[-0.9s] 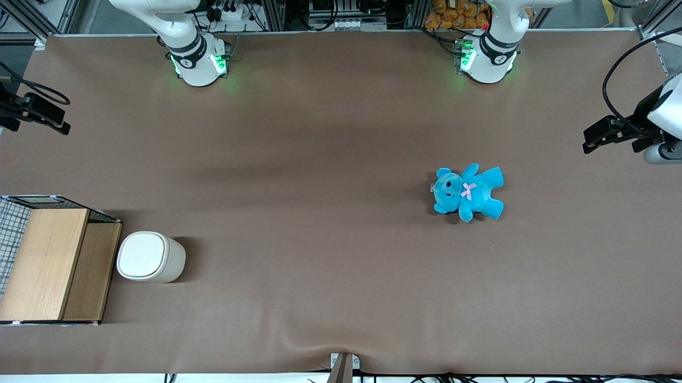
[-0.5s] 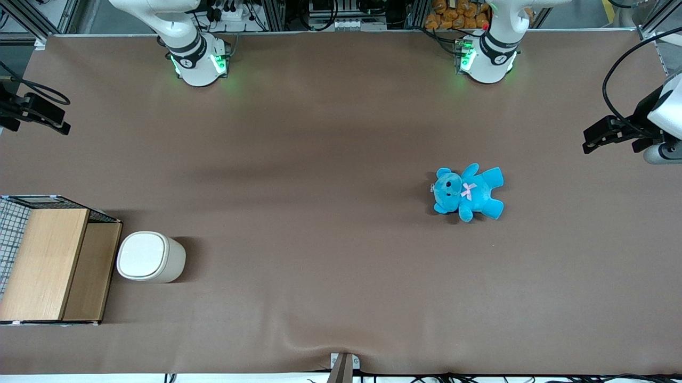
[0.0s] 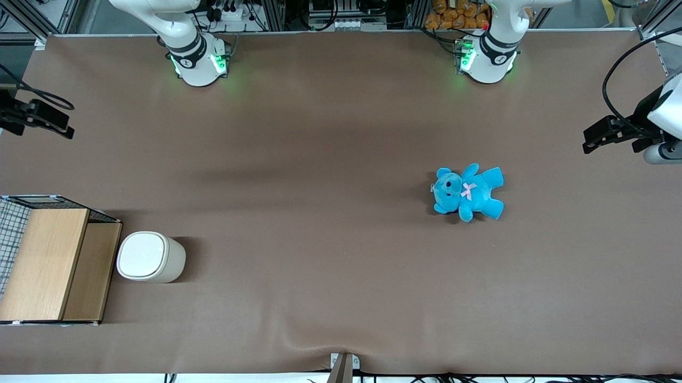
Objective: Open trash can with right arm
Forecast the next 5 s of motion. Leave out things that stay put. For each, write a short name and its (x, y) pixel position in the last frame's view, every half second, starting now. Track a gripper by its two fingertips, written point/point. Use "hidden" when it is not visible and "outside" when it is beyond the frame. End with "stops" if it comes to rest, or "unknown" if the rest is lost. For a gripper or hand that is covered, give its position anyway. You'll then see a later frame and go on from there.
gripper: (20, 132)/(68, 134) (52, 155)/(95, 156) (57, 179)/(99, 180) (75, 208)/(110, 209) (109, 226)/(113, 226) (117, 236)/(118, 236) (125, 243)/(125, 243) (129, 247)/(130, 247) (130, 248)/(130, 248) (124, 250)/(124, 250) (105, 236)/(105, 236)

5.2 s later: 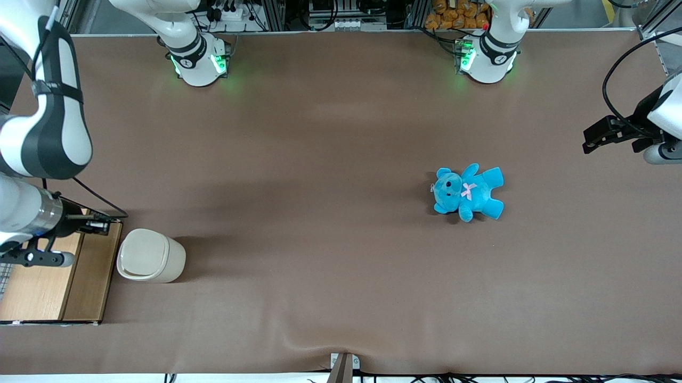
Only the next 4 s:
gripper: (103, 230)/(104, 230) (83, 197)/(86, 198) (45, 171)/(73, 172) (16, 139)/(64, 142) (11, 120)/(59, 125) (8, 119)/(57, 124) (11, 129)/(58, 133) (18, 143)/(65, 148) (26, 145)/(70, 150)

